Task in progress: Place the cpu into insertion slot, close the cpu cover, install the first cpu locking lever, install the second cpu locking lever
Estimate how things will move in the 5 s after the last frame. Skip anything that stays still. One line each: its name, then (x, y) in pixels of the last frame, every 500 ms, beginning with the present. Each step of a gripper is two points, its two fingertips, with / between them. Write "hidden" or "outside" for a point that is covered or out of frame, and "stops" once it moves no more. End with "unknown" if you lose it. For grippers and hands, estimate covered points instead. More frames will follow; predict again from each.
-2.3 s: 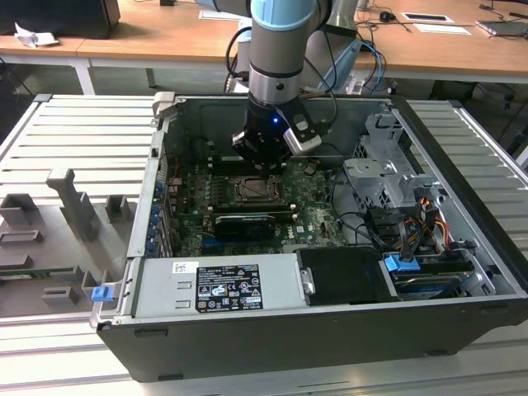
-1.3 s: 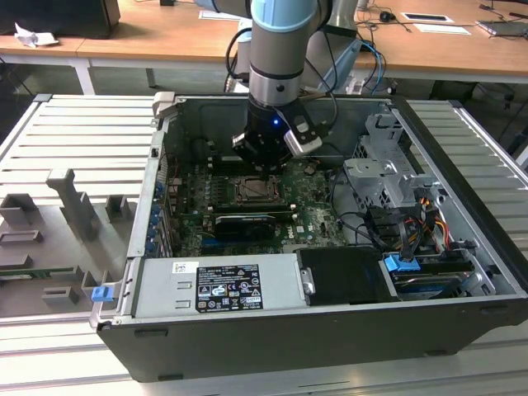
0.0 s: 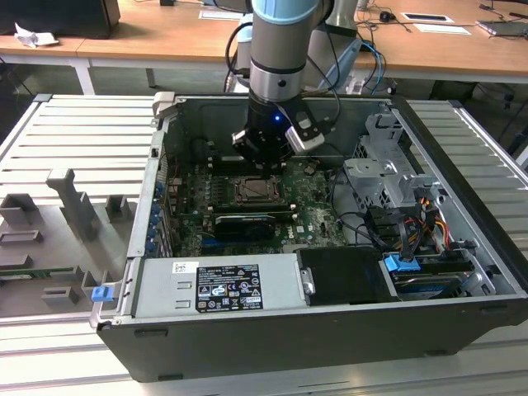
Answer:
gripper: (265, 180)/(265, 180) (266, 177)/(265, 177) (267, 184)/(267, 184) (268, 192)/(267, 192) (265, 195)/(265, 195) (251, 196)/(251, 196) (247, 201)/(247, 201) (246, 203)/(245, 203) (243, 203)/(243, 203) (237, 204)/(237, 204) (234, 203)/(234, 203)

